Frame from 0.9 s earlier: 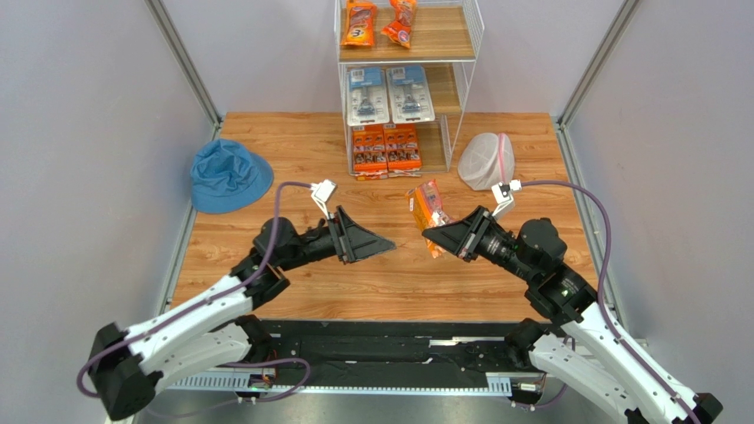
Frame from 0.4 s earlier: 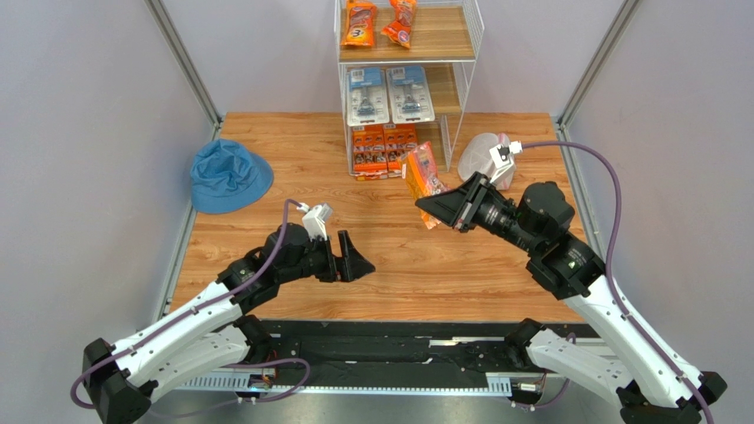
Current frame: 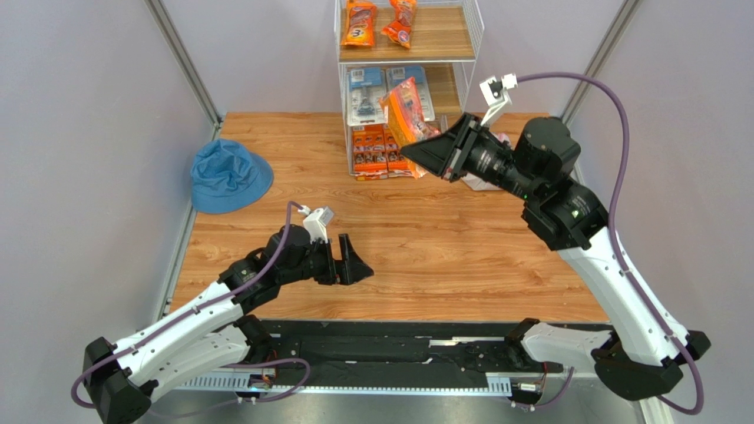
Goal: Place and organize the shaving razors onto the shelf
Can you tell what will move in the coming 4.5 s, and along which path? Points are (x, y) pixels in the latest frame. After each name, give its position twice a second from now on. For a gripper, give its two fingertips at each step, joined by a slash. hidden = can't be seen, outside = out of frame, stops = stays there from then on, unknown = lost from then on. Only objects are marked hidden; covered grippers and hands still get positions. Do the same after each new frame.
orange razor pack: (408, 121) (432, 45) (423, 20) (440, 17) (437, 23) (429, 39) (431, 42) (431, 42) (426, 34) (425, 33)
robot's right gripper: (405, 148)/(406, 148) (427, 68)/(428, 68) (420, 33)/(422, 34) (432, 19)/(433, 21) (427, 27)/(428, 30) (418, 45)/(422, 55) (421, 55)/(433, 76) (428, 61)/(432, 70) (424, 52)/(425, 53) (429, 73)/(443, 93)

